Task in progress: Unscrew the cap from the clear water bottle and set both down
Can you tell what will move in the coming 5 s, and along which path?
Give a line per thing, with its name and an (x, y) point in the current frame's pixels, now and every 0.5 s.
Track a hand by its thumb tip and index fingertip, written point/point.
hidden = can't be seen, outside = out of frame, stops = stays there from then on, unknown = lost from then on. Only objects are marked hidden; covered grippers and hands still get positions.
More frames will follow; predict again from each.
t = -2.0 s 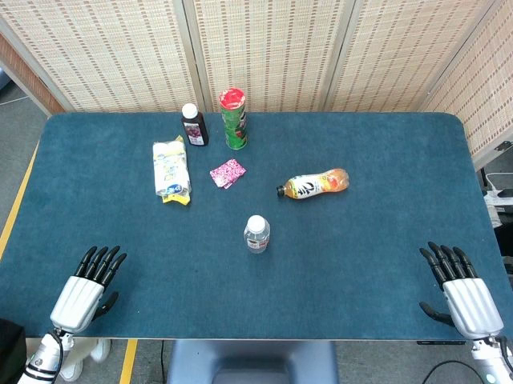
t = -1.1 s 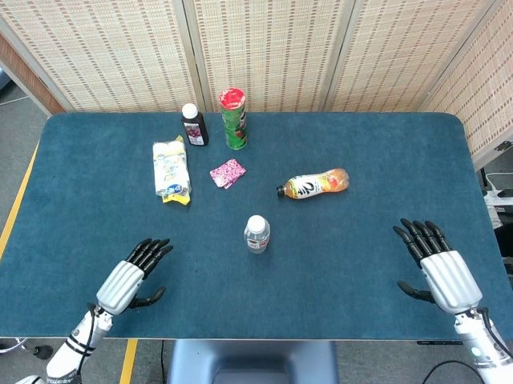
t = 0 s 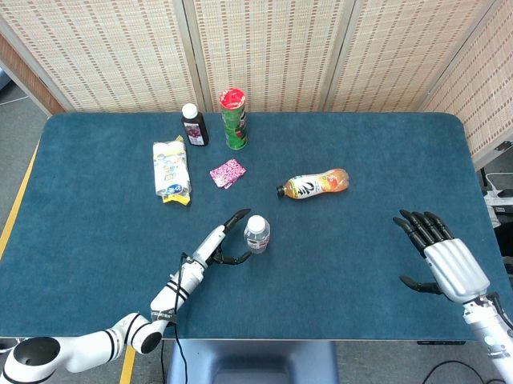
clear water bottle: (256, 236) (262, 236) (261, 236) (263, 246) (265, 249) (263, 250) (261, 249) (260, 245) (261, 244) (264, 246) (267, 250)
white bottle cap: (256, 223) (269, 227) (263, 226) (267, 238) (269, 239) hidden hidden hidden (273, 235) (271, 236) (268, 237)
left robot hand: (251, 253)/(250, 210) (266, 249)/(262, 215) (265, 248)/(261, 216) (267, 258)/(264, 227) (272, 260)/(264, 229) (271, 260)/(262, 230) (271, 261)/(262, 229) (267, 258)/(262, 225) (268, 257)/(264, 224) (270, 259)/(264, 226) (272, 261)/(264, 228)
right robot hand: (400, 277)/(393, 218) (404, 274)/(398, 215) (397, 274)/(389, 216) (331, 263)/(311, 227) (273, 253)/(254, 219) (262, 252)/(241, 220) (267, 246)/(249, 218) (273, 245)/(256, 216) (280, 243)/(263, 215) (278, 244)/(261, 217) (276, 245)/(257, 219)

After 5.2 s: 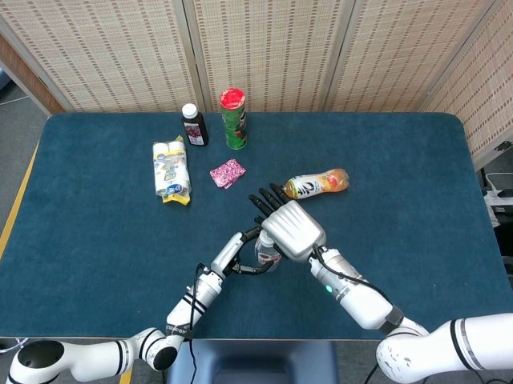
white bottle cap: (267, 238) (267, 239) (268, 239) (269, 238) (272, 240) (275, 242) (277, 245) (273, 250) (272, 250) (277, 247) (278, 246)
right robot hand: (275, 246)/(256, 219) (277, 245)/(258, 223) (283, 244)/(261, 217) (288, 247)/(263, 212) (288, 252)/(276, 230) (288, 244)/(277, 224) (283, 252)/(271, 228) (277, 258)/(266, 236) (276, 258)/(264, 236) (277, 260)/(270, 246) (282, 255)/(266, 230)

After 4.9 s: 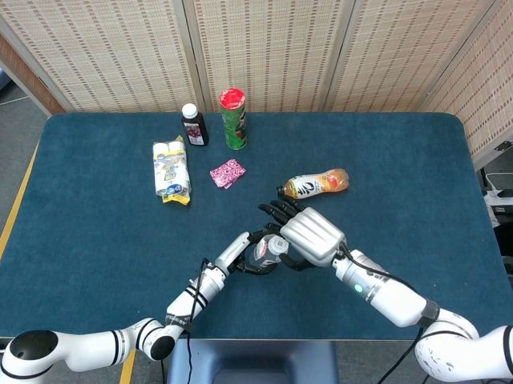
clear water bottle: (269, 251) (269, 250) (269, 251) (269, 251) (269, 250) (267, 248) (257, 241) (244, 234) (236, 241) (232, 244) (228, 244)
white bottle cap: (278, 246) (278, 246) (279, 246) (279, 244) (280, 243) (279, 242) (292, 245) (312, 250) stops
left robot hand: (277, 264)/(269, 232) (277, 264)/(269, 232) (277, 263)/(269, 232) (276, 264)/(269, 232) (276, 264)/(270, 232) (274, 261)/(268, 230) (265, 253)/(258, 223) (253, 245)/(243, 216) (244, 252)/(239, 221) (241, 255)/(240, 214) (236, 256)/(235, 210)
right robot hand: (281, 255)/(265, 230) (285, 256)/(271, 233) (283, 264)/(269, 240) (286, 265)/(268, 237) (289, 261)/(272, 230) (288, 265)/(270, 236) (305, 263)/(286, 226) (331, 261)/(314, 214) (345, 268)/(327, 222) (345, 271)/(327, 225) (348, 272)/(330, 225)

